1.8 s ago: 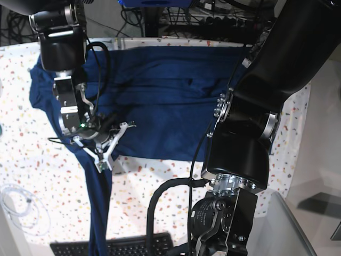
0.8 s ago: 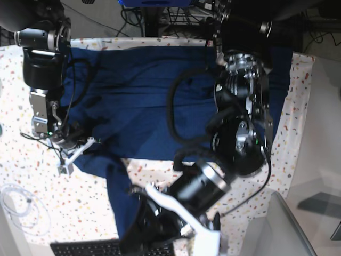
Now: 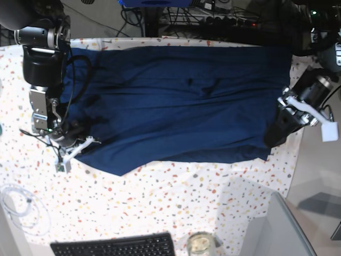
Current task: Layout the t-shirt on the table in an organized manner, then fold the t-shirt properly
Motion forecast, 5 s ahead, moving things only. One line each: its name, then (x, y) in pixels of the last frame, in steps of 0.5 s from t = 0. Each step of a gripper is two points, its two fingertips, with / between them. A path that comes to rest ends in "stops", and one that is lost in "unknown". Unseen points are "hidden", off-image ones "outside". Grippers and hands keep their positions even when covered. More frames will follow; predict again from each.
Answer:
robot's left gripper: (266, 143)/(265, 143) (286, 118)/(286, 118) (280, 91)/(280, 91) (286, 89)/(286, 89) (272, 88)/(272, 88) (274, 83)/(273, 84) (266, 76)/(265, 76) (281, 75)/(258, 76) (314, 95)/(301, 98) (264, 145)/(264, 145) (257, 130)/(257, 130)
robot's right gripper: (81, 148)/(81, 148) (81, 148)/(81, 148) (81, 148)/(81, 148) (81, 148)/(81, 148) (79, 142)/(79, 142) (78, 135)/(78, 135) (83, 137)/(82, 137) (82, 152)/(78, 152) (75, 149)/(60, 149) (73, 142)/(73, 142) (64, 149)/(63, 149)

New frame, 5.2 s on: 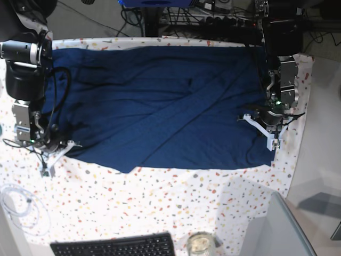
navy blue t-shirt: (163, 107) (162, 107) (163, 107) (165, 107) (166, 107) (165, 107) (165, 107) (164, 108) (164, 102) (164, 93) (164, 87)
robot's left gripper: (258, 134)/(258, 134) (268, 152)/(268, 152) (281, 168)/(258, 172) (275, 165)/(252, 171) (264, 160)/(263, 160) (264, 160)/(263, 160) (267, 161)/(266, 161) (272, 174)/(271, 174) (278, 161)/(277, 161) (290, 137)/(289, 137) (284, 109)/(283, 109)
robot's right gripper: (63, 152)/(63, 152) (53, 164)/(51, 164) (62, 168)/(49, 168) (68, 164)/(52, 163) (74, 172)/(51, 170) (87, 169)/(65, 169) (86, 159)/(66, 161) (75, 158)/(74, 158) (73, 154)/(72, 155) (76, 140)/(75, 140) (66, 114)/(65, 114)

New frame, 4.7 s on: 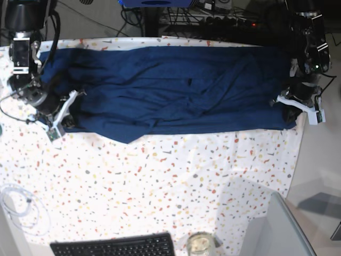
navy blue t-shirt: (164, 90) (163, 86) (163, 83) (163, 80) (162, 79) (161, 79) (161, 79) (159, 81) stops
robot's left gripper: (286, 122)/(285, 122) (284, 108)/(283, 108) (284, 102)/(283, 102) (291, 97)/(290, 97) (285, 83)/(284, 83) (287, 82)/(283, 83) (291, 103)/(288, 104) (276, 89)/(276, 89) (278, 91)/(278, 91) (309, 96)/(309, 96) (314, 82)/(314, 82)
robot's right gripper: (73, 129)/(72, 129) (69, 111)/(68, 111) (68, 102)/(67, 103) (63, 98)/(63, 99) (69, 92)/(68, 92) (76, 90)/(61, 96) (58, 132)/(58, 132) (41, 119)/(41, 119) (32, 117)/(32, 117) (112, 119)/(93, 129) (127, 113)/(114, 120)

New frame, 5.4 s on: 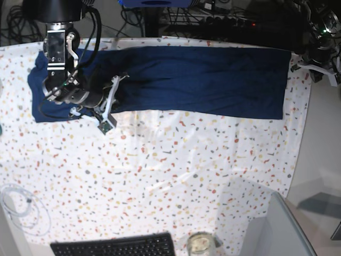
navy blue t-shirt: (157, 82) (157, 82) (157, 82) (157, 82) (156, 83) (156, 83) (156, 83) (156, 84) (155, 84) (148, 84) (131, 84)
robot's left gripper: (314, 81)/(314, 81) (314, 81)/(314, 81) (314, 82)/(314, 82) (277, 89)/(277, 89) (275, 90)/(275, 90) (296, 87)/(296, 87) (303, 81)/(281, 86) (279, 90)/(269, 94) (273, 99)/(271, 100) (271, 105)/(269, 105) (202, 100)/(200, 99)
robot's right gripper: (119, 109)/(118, 109) (115, 86)/(115, 86) (115, 84)/(98, 94) (48, 116)/(48, 116) (40, 123)/(40, 123) (27, 140)/(27, 140) (51, 125)/(50, 125) (52, 122)/(52, 122) stops

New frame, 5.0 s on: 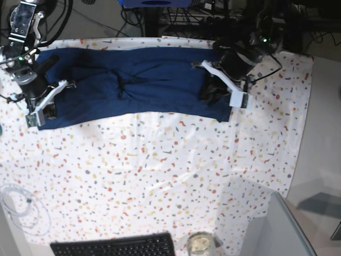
navy blue t-shirt: (131, 84) (124, 84) stops
robot's left gripper: (202, 100)/(200, 99) (154, 102)/(153, 101) (145, 99)/(143, 98) (149, 100)/(140, 98) (114, 90)/(96, 75) (175, 102)/(175, 102) (152, 75)/(151, 74) (173, 80)/(173, 80) (312, 74)/(312, 74) (312, 67)/(312, 67) (311, 70)/(311, 70)
robot's right gripper: (52, 120)/(52, 120) (51, 119)/(51, 120) (51, 119)/(51, 119) (51, 119)/(51, 119) (51, 120)/(51, 120) (51, 119)/(51, 119) (51, 120)/(51, 121) (66, 121)/(66, 121) (172, 89)/(172, 89) (164, 100)/(164, 100) (118, 133)/(118, 133)

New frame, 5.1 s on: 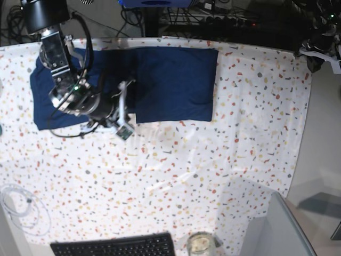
robot's left gripper: (310, 71)/(310, 71) (228, 86)/(228, 86) (221, 60)/(221, 60) (194, 65)/(194, 65) (196, 56)/(196, 56) (203, 68)/(203, 68) (206, 74)/(205, 74) (260, 67)/(260, 67) (282, 64)/(282, 64) (282, 66)/(282, 66) (266, 73)/(265, 73)
robot's right gripper: (128, 124)/(128, 124) (165, 108)/(165, 108) (152, 101)/(152, 101) (153, 98)/(152, 98) (152, 97)/(152, 97) (152, 95)/(152, 95) (151, 99)/(151, 99) (153, 111)/(136, 124) (146, 118)/(146, 118) (141, 111)/(140, 111) (111, 131)/(96, 136)

